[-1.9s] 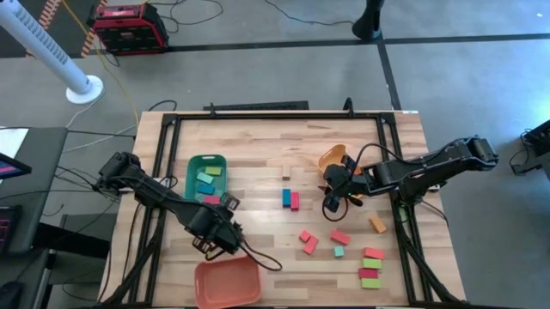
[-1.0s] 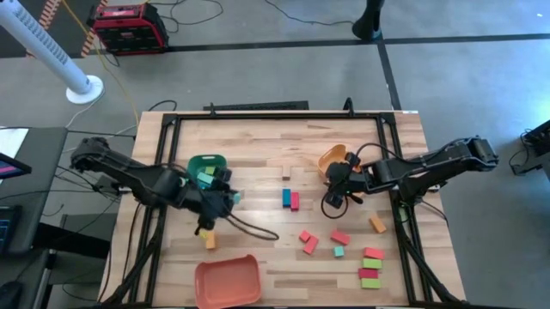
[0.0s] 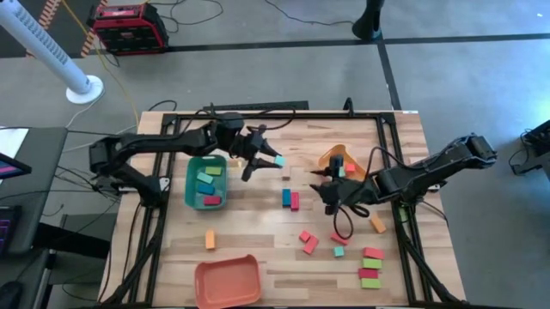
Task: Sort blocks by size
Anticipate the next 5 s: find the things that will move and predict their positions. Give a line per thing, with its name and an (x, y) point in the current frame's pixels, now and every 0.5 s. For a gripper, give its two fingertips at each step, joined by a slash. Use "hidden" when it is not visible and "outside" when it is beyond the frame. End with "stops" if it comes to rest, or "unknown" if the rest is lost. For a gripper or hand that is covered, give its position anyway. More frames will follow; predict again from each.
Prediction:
small teal cube: (279, 160) (289, 157) (289, 161) (289, 161) (289, 161) (298, 160) (314, 159) (324, 158) hidden hidden hidden
robot's left gripper: (281, 158)/(279, 166) (290, 156)/(288, 162) (290, 159)/(288, 165) (291, 160)/(288, 166) (291, 160)/(288, 166) (291, 159)/(289, 165) (283, 152)/(280, 163) (246, 167)/(243, 178) (233, 188)/(229, 199) (241, 191)/(236, 202) (244, 193)/(239, 204)
robot's right gripper: (310, 185)/(311, 171) (298, 177)/(300, 163) (293, 172)/(297, 159) (290, 171)/(293, 157) (287, 169)/(290, 157) (287, 168)/(289, 159) (305, 162)/(308, 154) (330, 166)/(334, 158) (337, 170)/(341, 162) (339, 169)/(345, 162) (340, 170)/(347, 160)

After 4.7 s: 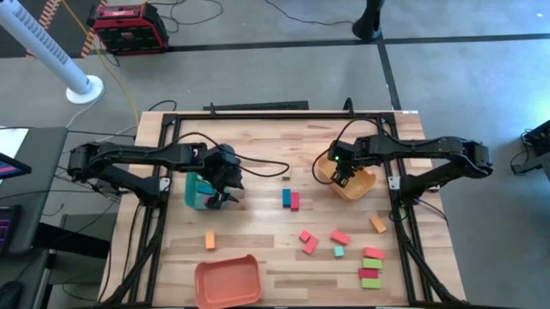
robot's left gripper: (243, 190)/(238, 201) (245, 195)/(240, 207) (254, 196)/(248, 208) (265, 209)/(259, 219) (269, 215)/(263, 225) stops
robot's right gripper: (340, 169)/(345, 162) (340, 172)/(347, 162) (320, 207)/(324, 194) (304, 241)/(308, 228) (302, 244)/(307, 231) (301, 238)/(307, 225) (300, 240)/(306, 228) (303, 238)/(309, 226) (306, 239)/(311, 225) (307, 236)/(311, 224) (309, 234)/(311, 225)

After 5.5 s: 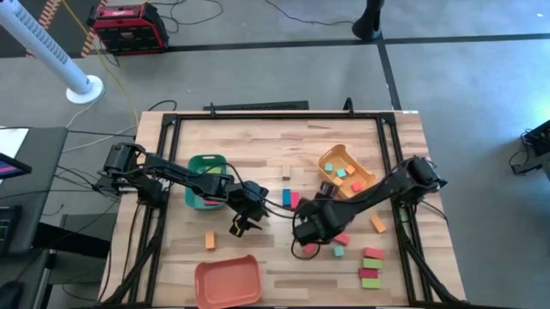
robot's right gripper: (315, 205)/(318, 196) (342, 173)/(349, 166) (344, 173)/(351, 167) (342, 176)/(350, 169) (340, 178)/(349, 169) (338, 210)/(343, 198) (337, 246)/(339, 232) (335, 258)/(334, 243) (337, 260)/(336, 246) (339, 257)/(339, 246) (333, 259)/(333, 249)

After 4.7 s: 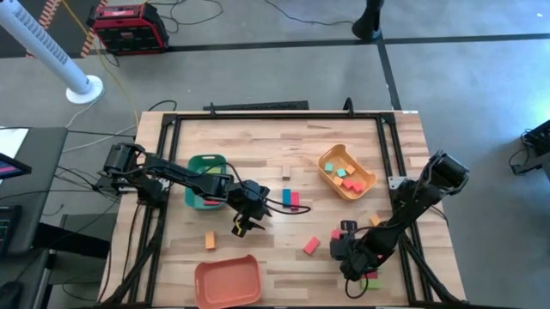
robot's right gripper: (338, 257)/(338, 248) (331, 254)/(330, 243) (339, 221)/(341, 210) (346, 195)/(351, 185) (345, 177)/(351, 168) (343, 169)/(349, 161) (344, 169)/(350, 162) (345, 172)/(351, 166) (343, 173)/(349, 166) stops

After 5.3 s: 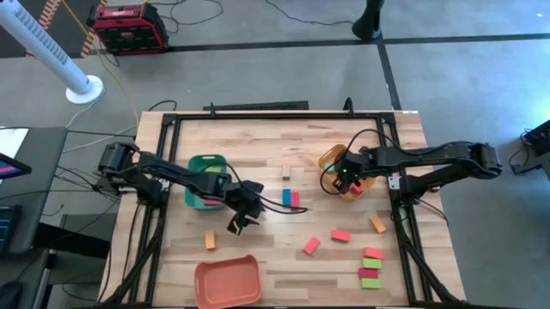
orange rectangular block: (211, 239) (211, 239) hidden hidden hidden hidden hidden hidden (223, 276) stops
robot's left gripper: (264, 212)/(259, 223) (228, 220)/(221, 231) (217, 229)/(208, 239) (216, 236)/(206, 244) (216, 236)/(210, 240) (226, 231)/(222, 238) (224, 267)/(219, 275) (223, 274)/(218, 283) (236, 246)/(230, 258) (261, 186)/(256, 196) (263, 192)/(258, 202)
robot's right gripper: (338, 176)/(346, 167) (331, 177)/(338, 166) (330, 188)/(336, 176) (329, 195)/(334, 183) (329, 195)/(334, 182) (329, 195)/(333, 182) (328, 195)/(332, 182) (327, 195)/(330, 182) (327, 197)/(330, 184) (330, 212)/(331, 197) (332, 242)/(332, 227)

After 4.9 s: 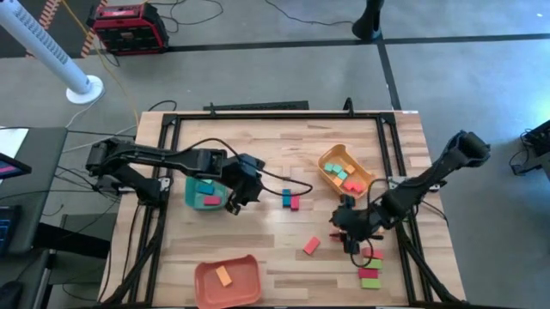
red rectangular block: (340, 235) (340, 235) (333, 236) (317, 238) (278, 242) (254, 259) (246, 270) (247, 278) (248, 283) stops
robot's left gripper: (265, 190)/(259, 200) (264, 198)/(258, 207) (259, 201)/(254, 210) (233, 210)/(228, 219) (223, 211)/(219, 221) (219, 210)/(216, 220) (221, 211)/(218, 221) (225, 211)/(221, 222) (242, 201)/(239, 211) (264, 182)/(260, 191) (280, 190)/(274, 197)
robot's right gripper: (330, 237)/(330, 222) (340, 243)/(342, 229) (340, 245)/(341, 234) (318, 244)/(317, 234) (280, 249)/(276, 238) (255, 271)/(249, 261) (248, 282)/(241, 272) (250, 283)/(240, 270) (274, 266)/(266, 251) (307, 264)/(304, 246) (322, 264)/(323, 247)

